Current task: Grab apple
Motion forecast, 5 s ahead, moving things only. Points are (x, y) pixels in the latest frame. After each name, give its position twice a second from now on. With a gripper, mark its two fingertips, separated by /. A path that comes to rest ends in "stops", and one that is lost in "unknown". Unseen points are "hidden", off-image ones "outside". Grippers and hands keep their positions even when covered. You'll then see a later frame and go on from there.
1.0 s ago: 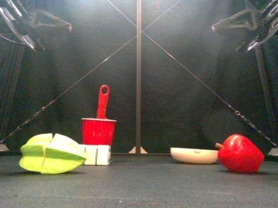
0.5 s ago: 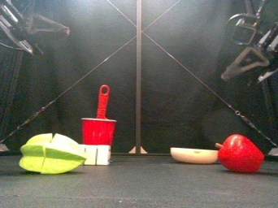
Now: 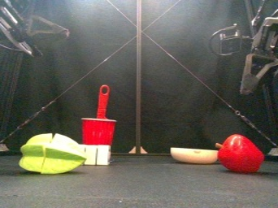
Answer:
red apple: (240, 154) (240, 154) (240, 154) (240, 154) (240, 154) (240, 154) (240, 154) (239, 153) (235, 152) (231, 151) (227, 150)
left gripper: (68, 34)/(67, 33) (67, 40)/(66, 38) (66, 42)/(65, 40) (64, 44)/(63, 42) stops
right gripper: (245, 93)/(242, 92) (234, 92)/(231, 91) (247, 107)/(243, 106) (257, 118)/(253, 117) (257, 113)/(253, 112) (257, 111)/(253, 109) (252, 119)/(246, 118) (238, 134)/(232, 134) (236, 142)/(230, 140) (234, 151)/(228, 147) (232, 158)/(227, 152)

